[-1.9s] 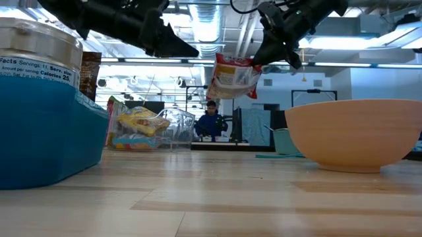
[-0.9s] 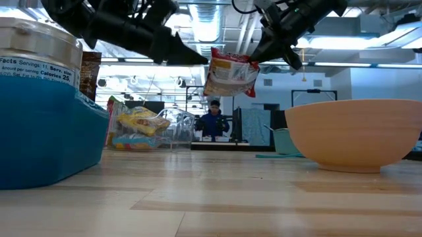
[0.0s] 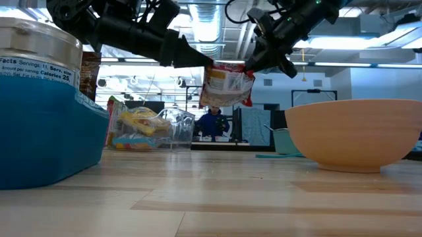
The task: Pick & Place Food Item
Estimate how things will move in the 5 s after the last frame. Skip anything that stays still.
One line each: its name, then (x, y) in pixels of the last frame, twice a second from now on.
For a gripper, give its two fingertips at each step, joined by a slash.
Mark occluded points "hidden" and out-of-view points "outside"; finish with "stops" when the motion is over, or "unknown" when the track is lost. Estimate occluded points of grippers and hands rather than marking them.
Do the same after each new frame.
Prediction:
red and white snack bag: (227, 84) (223, 79) (223, 80) (224, 81) (224, 82) (224, 86) (221, 87) (214, 71) (200, 74) (185, 81) (171, 89)
yellow snack bag: (145, 122) (165, 132) stops
robot's left gripper: (206, 61)/(211, 62) (206, 64)/(210, 65) (206, 64)/(209, 65) (207, 64)/(208, 65) (208, 65)/(208, 65) (206, 66)/(207, 66) (204, 66)/(205, 66) (198, 52)/(198, 52) (175, 33)/(175, 33) (164, 53)/(164, 53) (163, 65)/(163, 65)
robot's right gripper: (244, 72)/(244, 72) (241, 68)/(241, 68) (241, 68)/(241, 68) (242, 69)/(242, 69) (242, 69)/(242, 69) (240, 66)/(244, 72) (250, 57)/(254, 65) (261, 47)/(264, 53) (265, 40)/(268, 46) (271, 34)/(273, 40) (271, 34)/(274, 40)

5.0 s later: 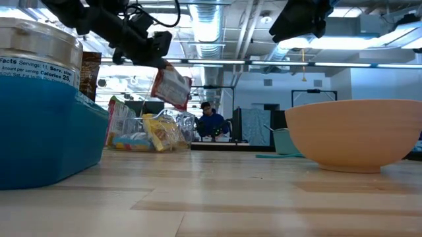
red and white snack bag: (171, 88) (173, 106) (176, 119) (176, 123) stops
robot's left gripper: (162, 64)/(163, 64) (165, 83)/(166, 82) (169, 93)/(170, 93) (171, 97)/(173, 97) (172, 99)/(178, 97) (169, 87)/(178, 84) (179, 66)/(185, 62) (190, 54)/(192, 49) stops
robot's right gripper: (271, 34)/(274, 40) (272, 37)/(274, 43) (272, 39)/(275, 44) (272, 39)/(275, 44) (272, 39)/(275, 44) (272, 39)/(275, 45) (273, 40)/(276, 45) (284, 61)/(287, 63) (291, 77)/(293, 78) (293, 103)/(294, 104) (297, 108)/(297, 108)

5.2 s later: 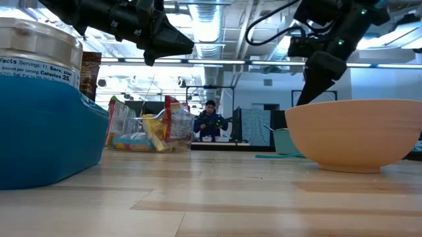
robot's right gripper: (297, 107)/(297, 107) (286, 131)/(285, 129) (283, 138)/(282, 137) (293, 150)/(290, 149) (298, 148)/(295, 147) (302, 142)/(299, 141) (301, 140)/(297, 139) (301, 149)/(298, 148) (306, 154)/(302, 153) (307, 161)/(304, 160) (305, 159)/(303, 158)

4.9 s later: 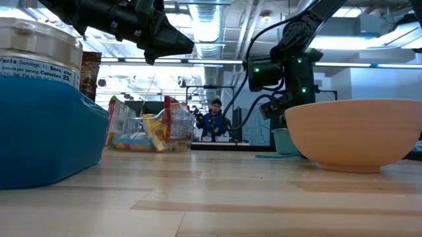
teal plastic utensil: (286, 156) (283, 153) (269, 140) (260, 123) (261, 94) (269, 85) (283, 104) (290, 119) (294, 125) (294, 127) (290, 131)
robot's right gripper: (305, 159)/(303, 158) (303, 157)/(302, 156) (285, 140)/(285, 140) (271, 129)/(271, 129) (258, 90)/(258, 90) (267, 85)/(267, 85) (287, 108)/(287, 108) (296, 124)/(297, 124) (300, 129)/(300, 129) (302, 131)/(302, 131) (303, 133)/(304, 132)

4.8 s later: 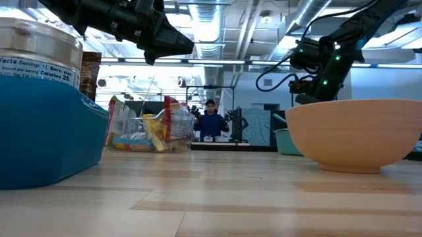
teal plastic utensil: (293, 128) (286, 137) stops
orange bowl: (355, 134) (355, 134) (355, 134) (355, 134) (355, 134) (355, 134) (355, 134) (355, 134) (353, 134) (346, 134) (346, 134)
robot's right gripper: (303, 132)/(304, 132) (303, 133)/(305, 132) (304, 131)/(305, 131) (313, 112)/(315, 113) (324, 90)/(325, 93) (358, 69)/(357, 74) outside outside outside outside outside

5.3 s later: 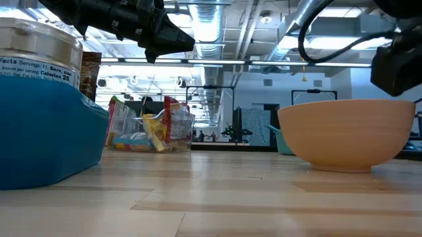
orange bowl: (346, 134) (336, 134) (331, 134) stops

